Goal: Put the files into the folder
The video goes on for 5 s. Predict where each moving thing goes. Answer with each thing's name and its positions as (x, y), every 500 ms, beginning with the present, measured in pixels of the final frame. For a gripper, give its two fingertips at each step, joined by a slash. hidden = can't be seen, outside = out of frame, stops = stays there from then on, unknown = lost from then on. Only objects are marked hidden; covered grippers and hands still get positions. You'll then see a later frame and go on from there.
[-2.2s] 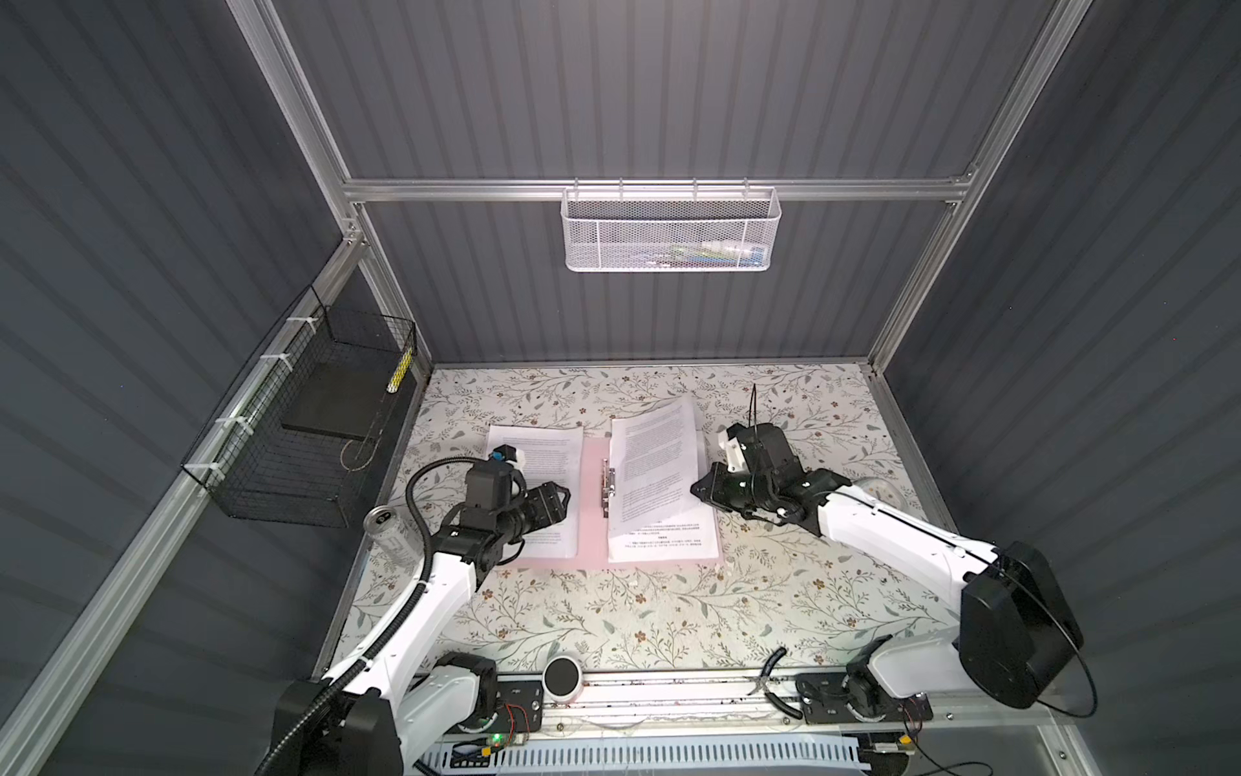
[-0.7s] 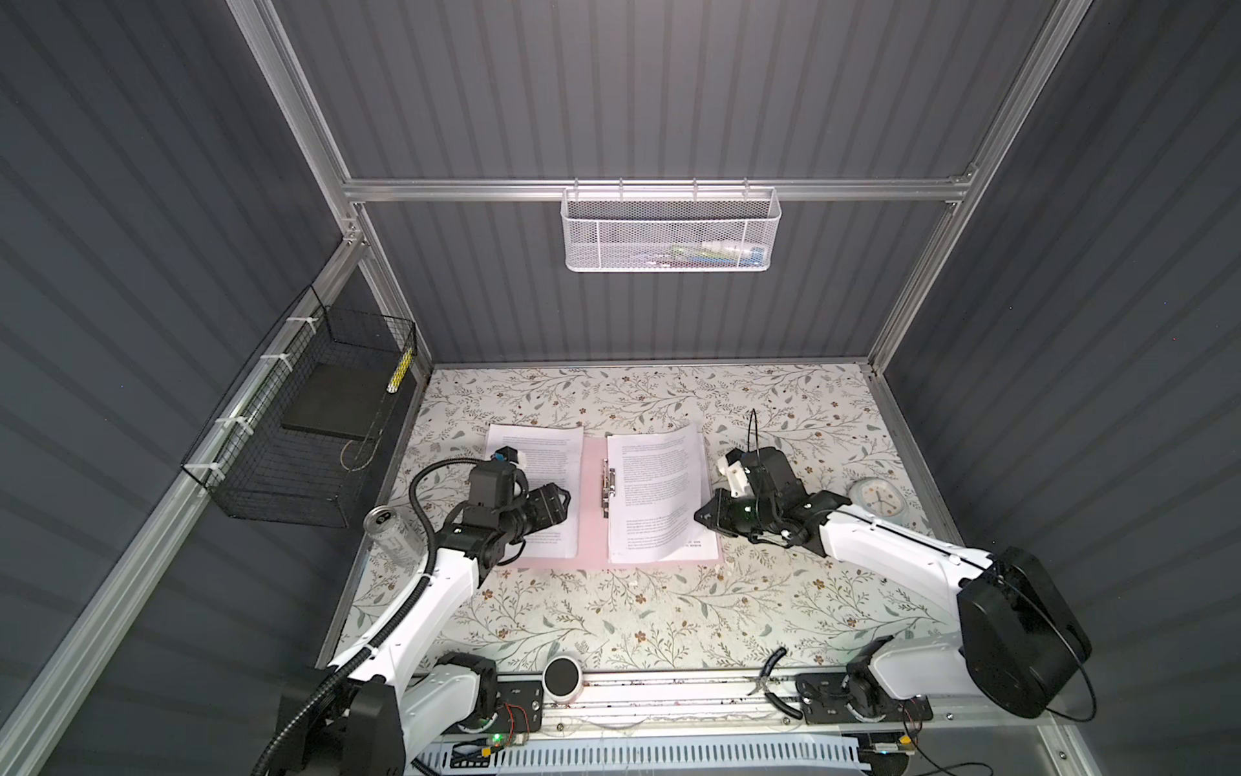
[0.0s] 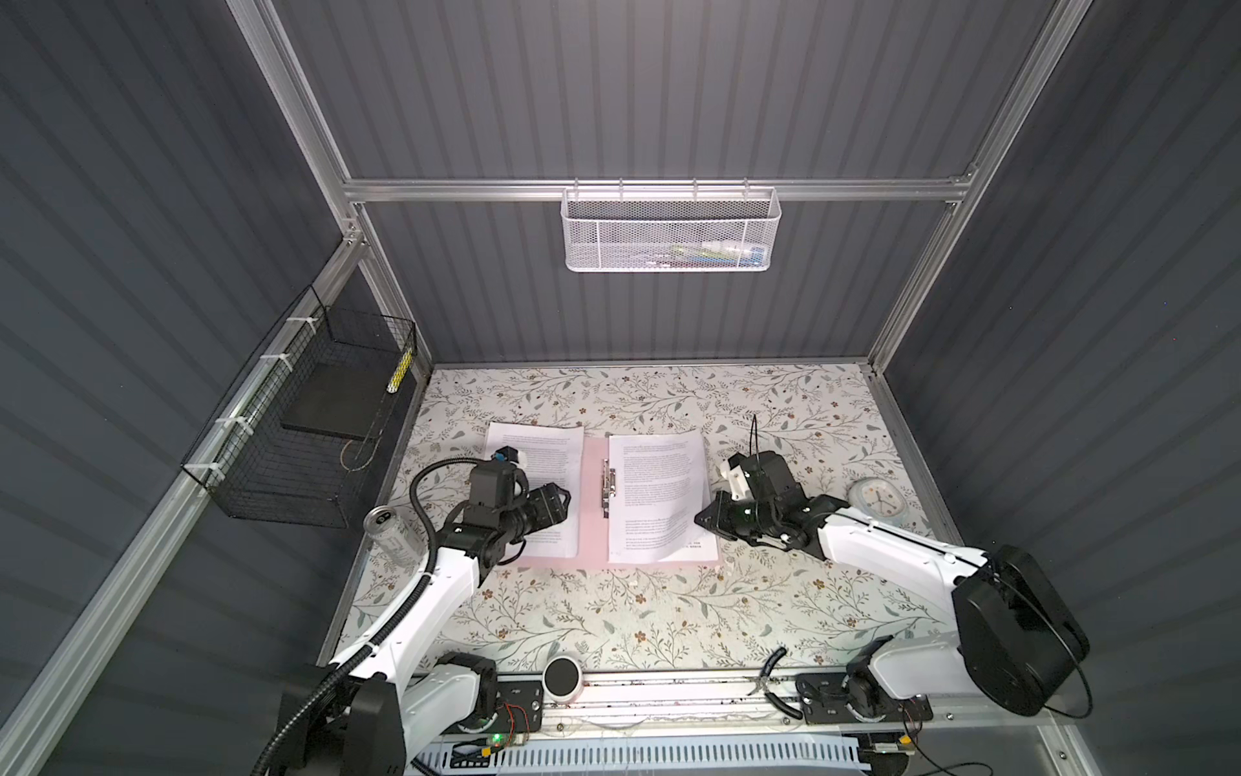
robot's left gripper: (540, 507)/(569, 496) (539, 507)/(570, 496) (536, 490)/(568, 478) (541, 488)/(572, 477) (545, 486)/(575, 475) (572, 474)/(599, 465) (591, 465)/(615, 457) (600, 455)/(623, 448) (606, 461)/(627, 453) stops
robot's right gripper: (696, 520)/(696, 520) (692, 514)/(715, 522) (723, 485)/(751, 491) (711, 503)/(728, 507) (705, 503)/(711, 505) (666, 465)/(670, 466) (651, 483)/(651, 483) (650, 488)/(651, 488) stops

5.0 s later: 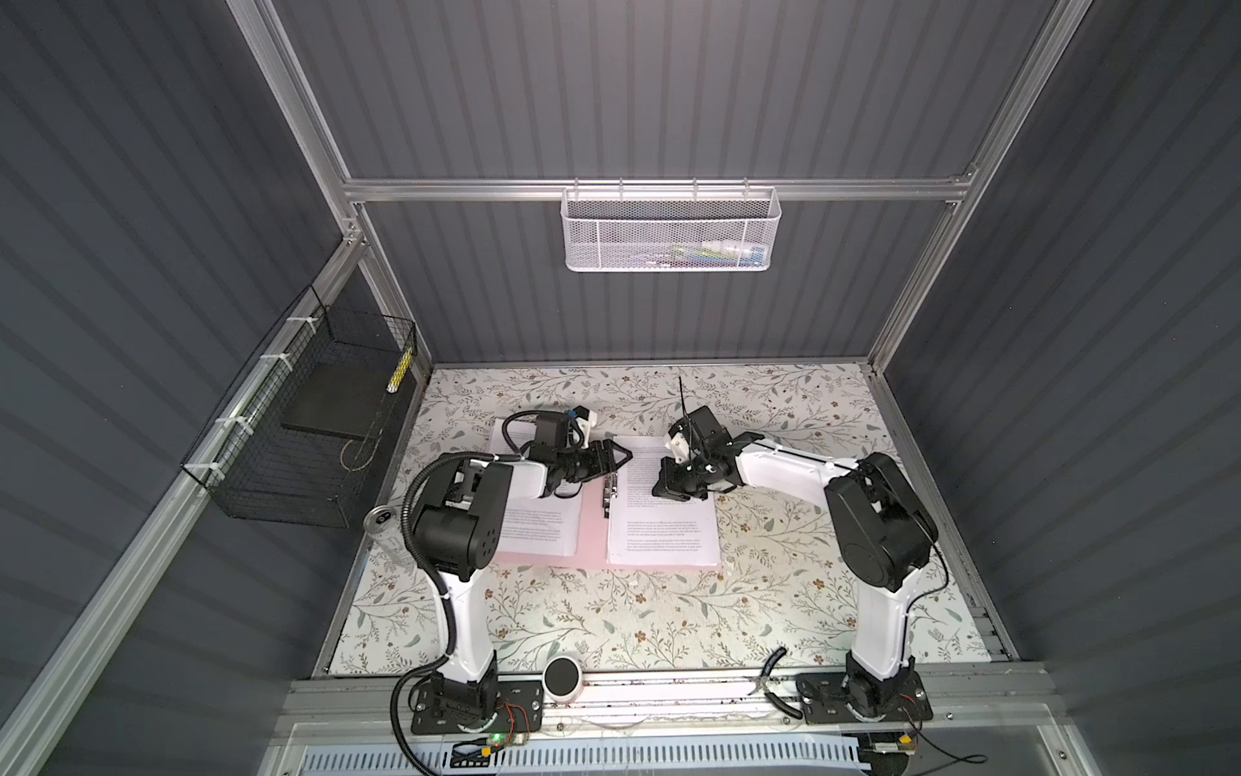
white printed paper sheet: (661, 501) (661, 501) (661, 501) (661, 501) (661, 501) (661, 501) (658, 489) (651, 475) (656, 476) (671, 481) (673, 481)
robot's left gripper: (614, 463)/(633, 455) (617, 462)/(634, 456) (616, 468)/(633, 462) (578, 473)/(601, 466) (556, 525)/(580, 516) (558, 538)/(578, 529) (557, 544)/(575, 535) (559, 546)/(576, 537) (563, 533)/(579, 524) (568, 519)/(584, 512) (569, 516)/(584, 510)
robot's right gripper: (652, 494)/(653, 494) (653, 496)/(653, 496) (653, 496)/(654, 496) (621, 490)/(629, 493) (603, 494)/(610, 501) (601, 496)/(605, 501) (602, 501)/(603, 502) (603, 503)/(603, 503) (608, 504)/(608, 504) (619, 507)/(619, 507) (623, 508)/(623, 509)

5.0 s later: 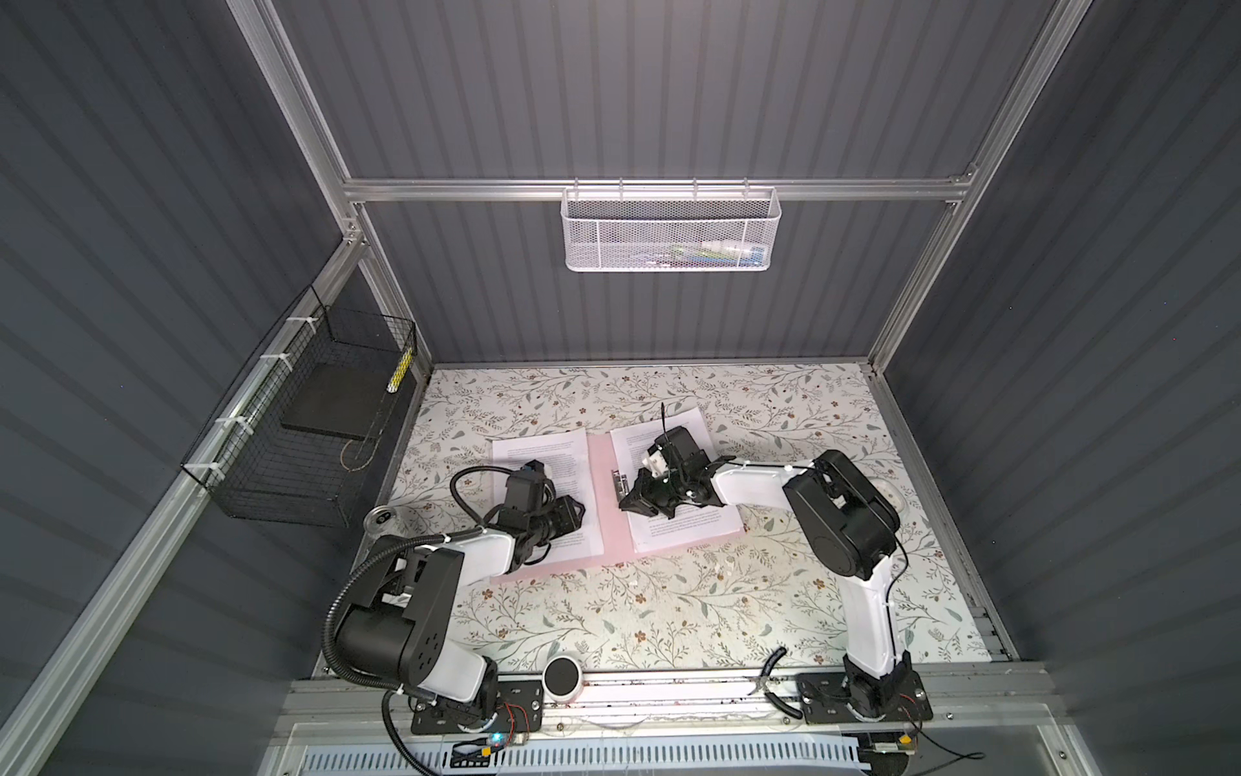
robot's left gripper: (569, 516)/(584, 510) (568, 515)/(583, 509) (570, 514)/(584, 508) (571, 513)/(587, 506) (535, 473)/(569, 461) (495, 493)/(533, 477) (474, 513)/(516, 490) (467, 527)/(507, 499) (478, 530)/(512, 500) (481, 507)/(511, 480) (495, 489)/(522, 464)
robot's right gripper: (623, 508)/(623, 509) (626, 511)/(626, 511) (624, 511)/(624, 511) (623, 514)/(628, 517) (669, 492)/(688, 500) (704, 524)/(721, 530) (698, 514)/(712, 520) stops

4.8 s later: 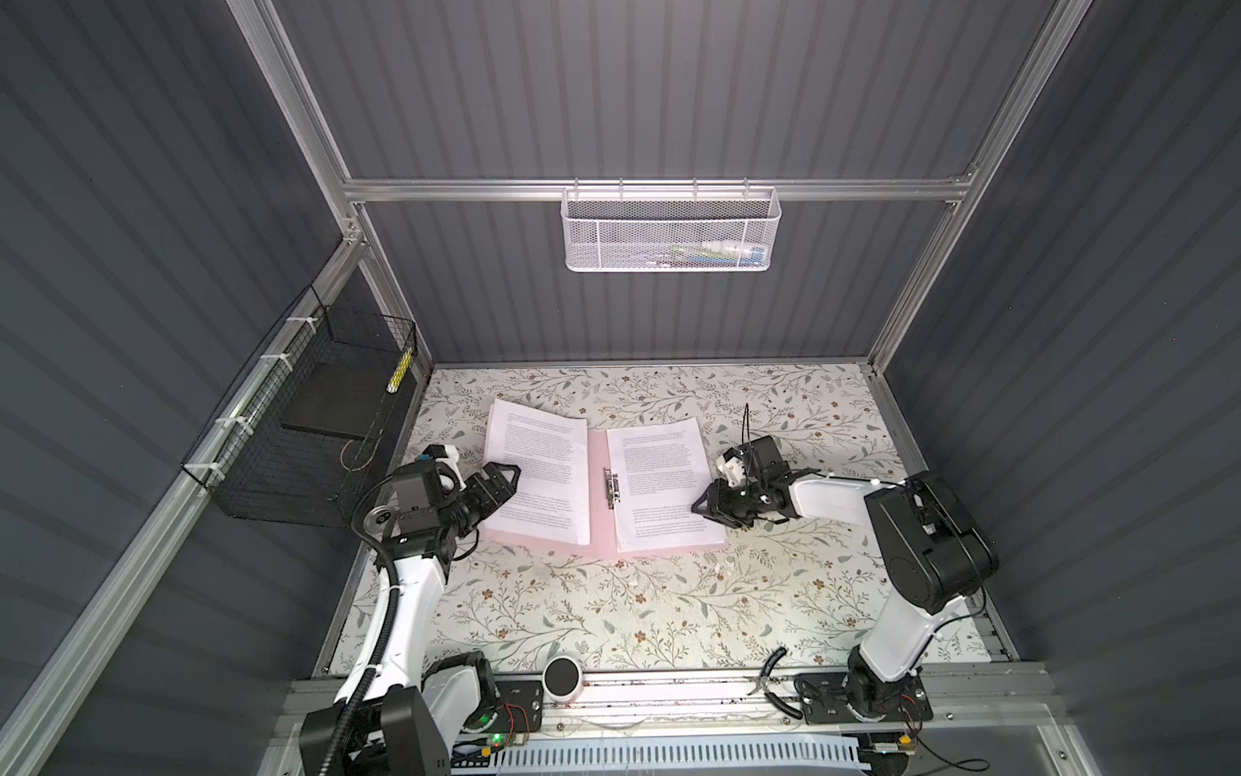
pink folder: (601, 487) (613, 483) (629, 480) (648, 479) (687, 486) (720, 493) (722, 497) (723, 504) (714, 501) (682, 497) (675, 497)
white printed paper sheet: (665, 487) (664, 487) (662, 488) (661, 489) (695, 499) (725, 508) (725, 508) hidden hidden hidden hidden
robot's left gripper: (491, 495)/(519, 470) (511, 476)/(536, 453) (548, 460)/(575, 443) (627, 454)/(657, 446) (682, 476)/(714, 474) (680, 476)/(712, 477) (688, 484)/(719, 485) (685, 491)/(715, 493) (661, 488)/(692, 490) (641, 480)/(672, 481) (566, 439)/(616, 440)
robot's right gripper: (693, 512)/(704, 518) (692, 513)/(703, 518) (690, 514)/(701, 520) (690, 514)/(701, 520) (744, 508)/(754, 518) (759, 513)/(771, 524) (797, 464)/(814, 479) (772, 498)/(789, 511) (759, 506)/(776, 517) (718, 508)/(734, 517) (730, 471)/(765, 482)

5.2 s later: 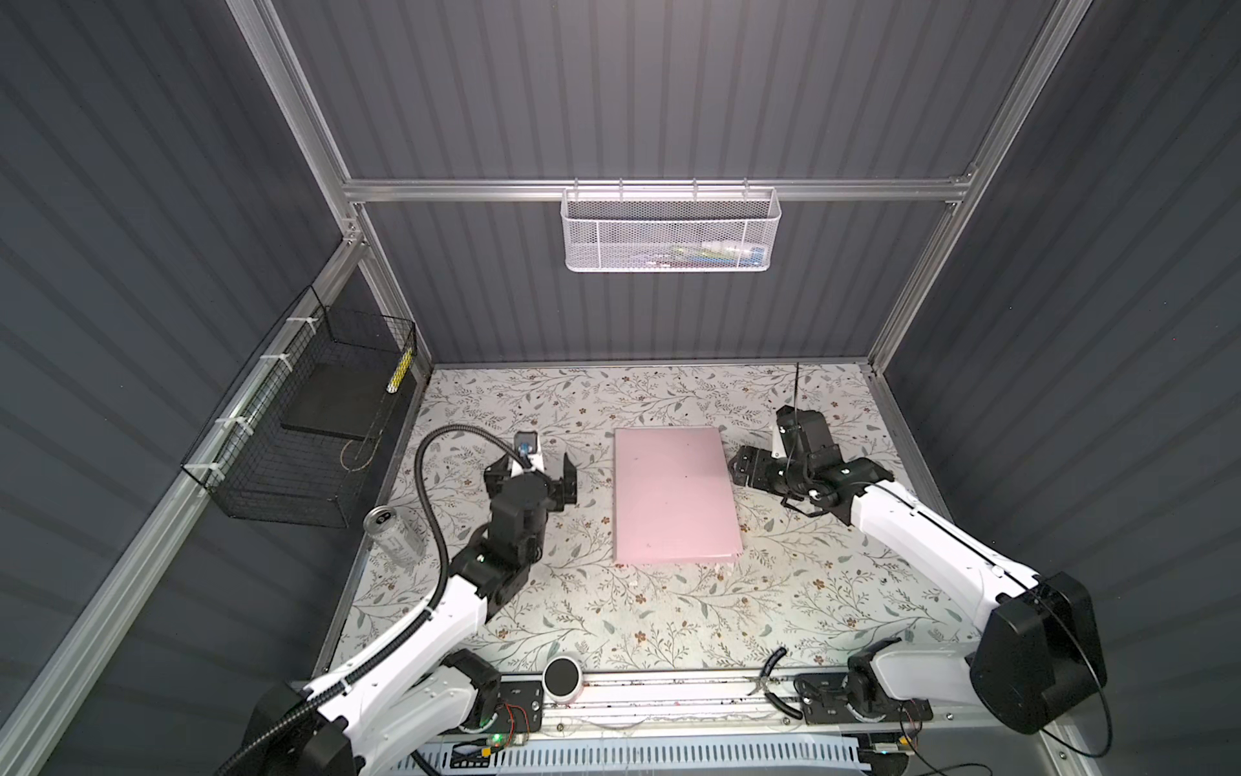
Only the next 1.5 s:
robot's left gripper: (512, 456)/(566, 456) (476, 494)/(523, 490) (470, 475)/(516, 467) (471, 476)/(517, 468)
robot's right gripper: (730, 465)/(768, 475) (739, 484)/(784, 487) (805, 463)/(857, 471) (818, 456)/(867, 464)

